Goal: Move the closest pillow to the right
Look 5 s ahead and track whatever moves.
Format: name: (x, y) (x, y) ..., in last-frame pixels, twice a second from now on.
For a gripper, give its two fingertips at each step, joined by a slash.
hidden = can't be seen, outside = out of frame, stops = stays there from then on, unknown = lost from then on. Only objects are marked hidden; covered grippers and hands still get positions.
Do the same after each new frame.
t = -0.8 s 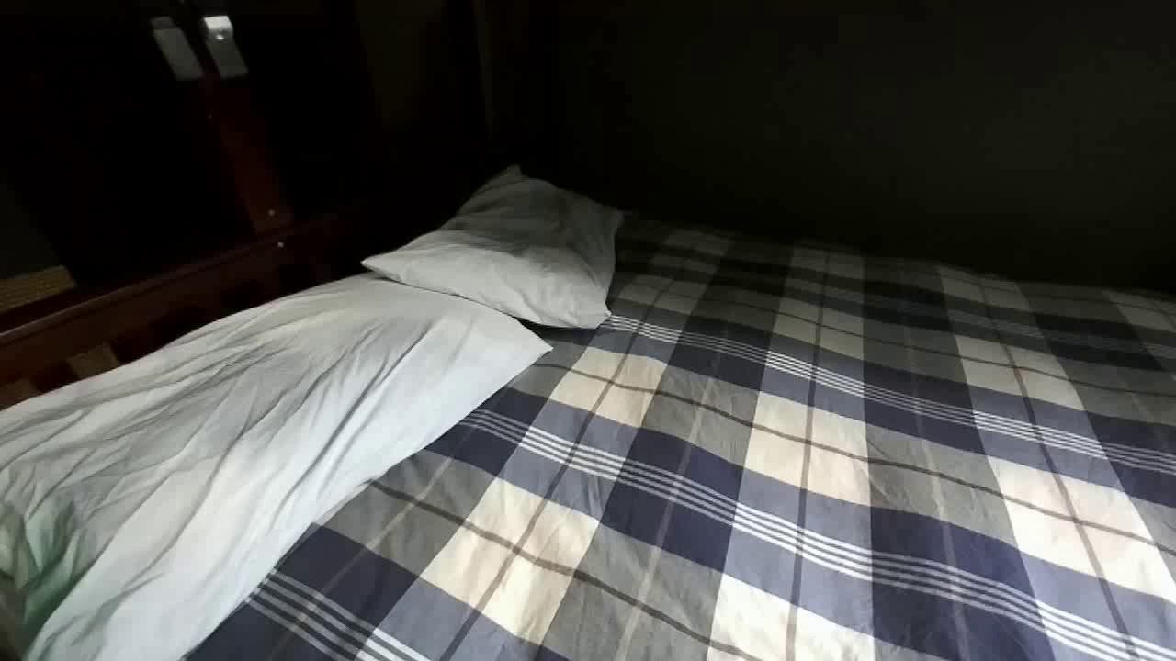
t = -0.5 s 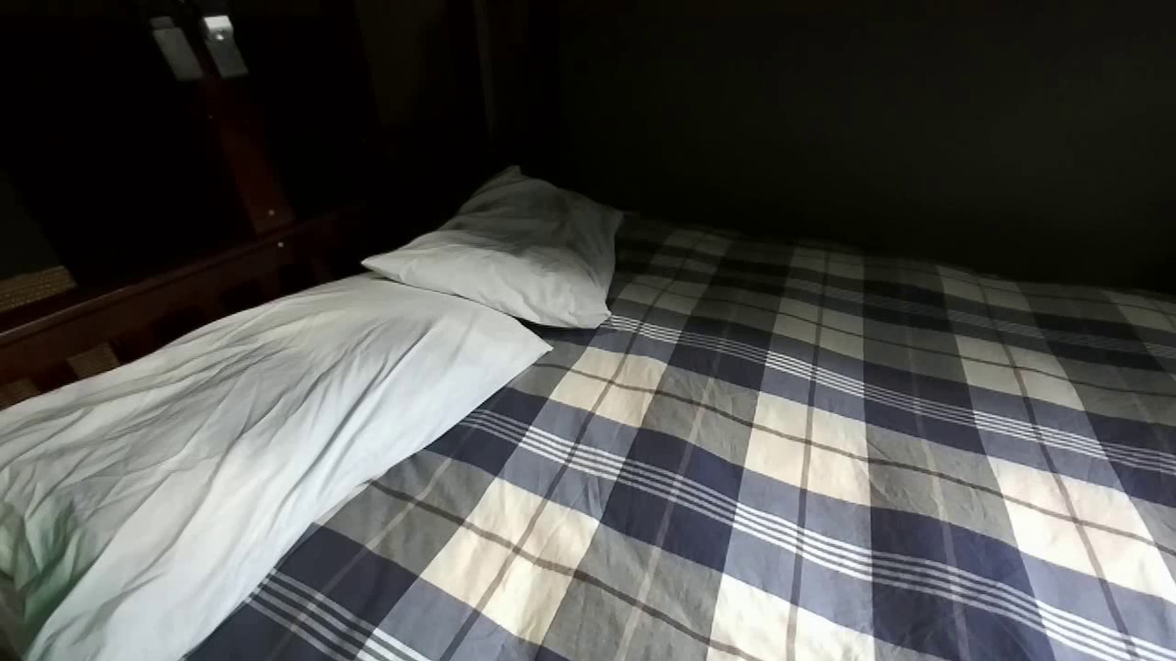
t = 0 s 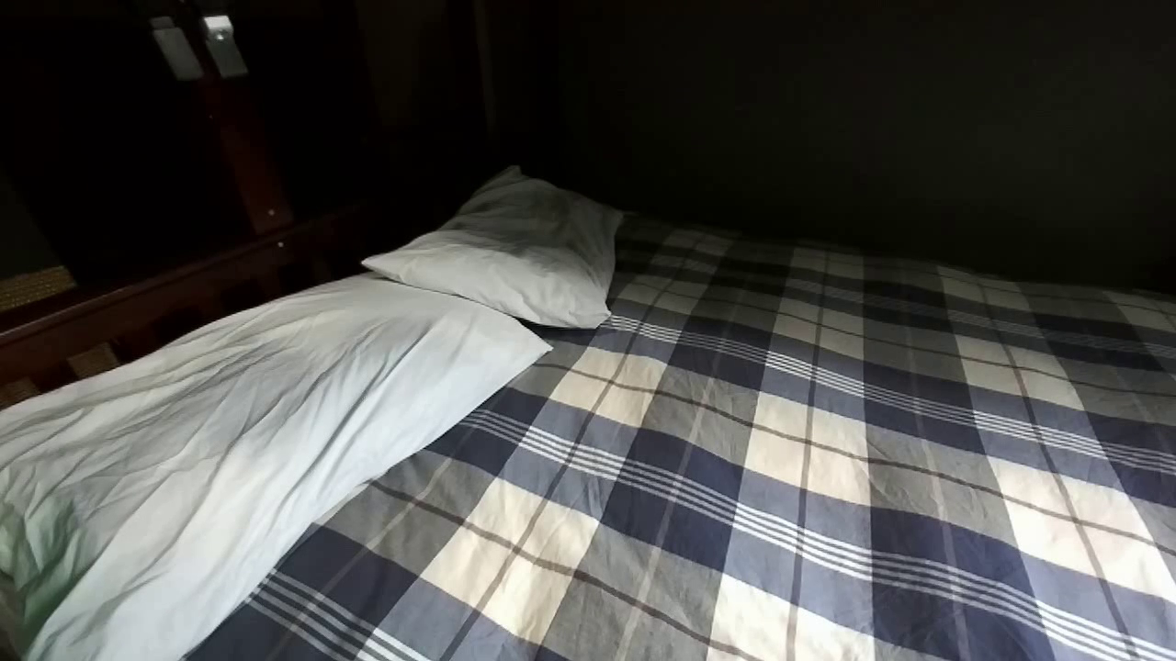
gripper: (239, 75)/(197, 80) (214, 156)/(168, 144) (210, 302)/(171, 263) (244, 383)/(206, 347) (249, 388)/(210, 354) (310, 394)/(267, 360) (384, 419)/(336, 387) (393, 443)/(342, 412) (370, 450)/(328, 427) (353, 432)/(341, 425) (330, 382)/(330, 382)

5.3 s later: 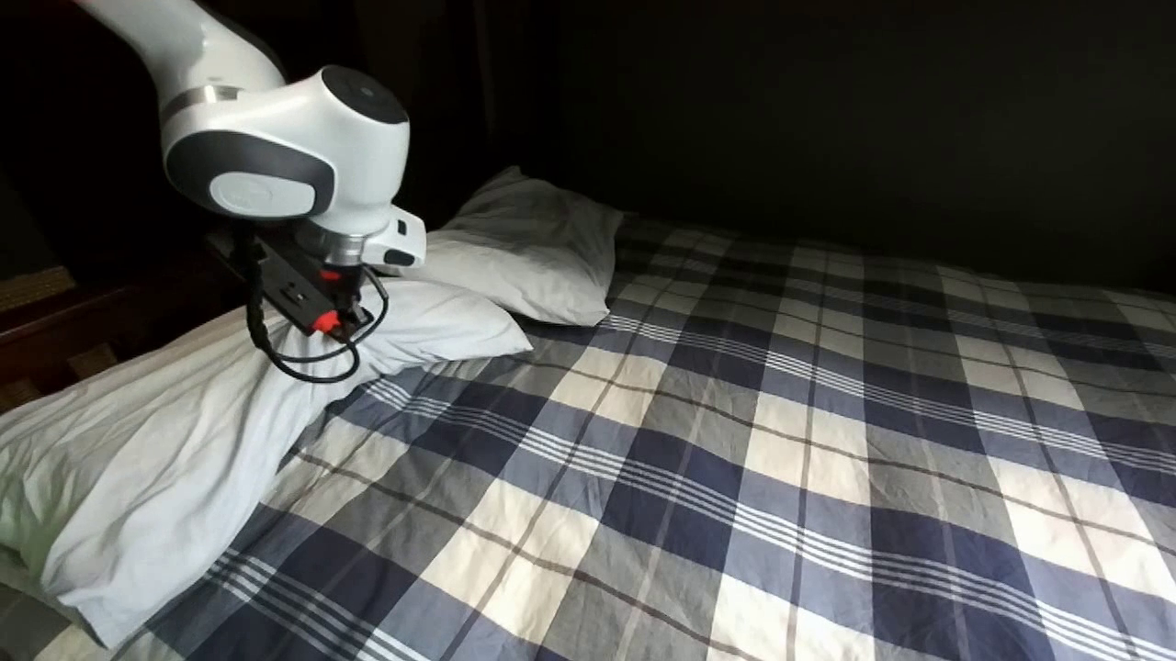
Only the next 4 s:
large white pillow: (224, 422) (264, 388) (386, 404) (446, 378) (505, 353) (544, 319) (583, 285) (651, 255) (779, 231)
gripper: (320, 332)/(320, 332) (372, 241)/(372, 241) (449, 189)/(449, 189) (505, 182)/(505, 182) (571, 152)/(571, 152) (594, 158)/(594, 158) (599, 173)/(599, 173) (673, 155)/(673, 155) (774, 156)/(774, 156)

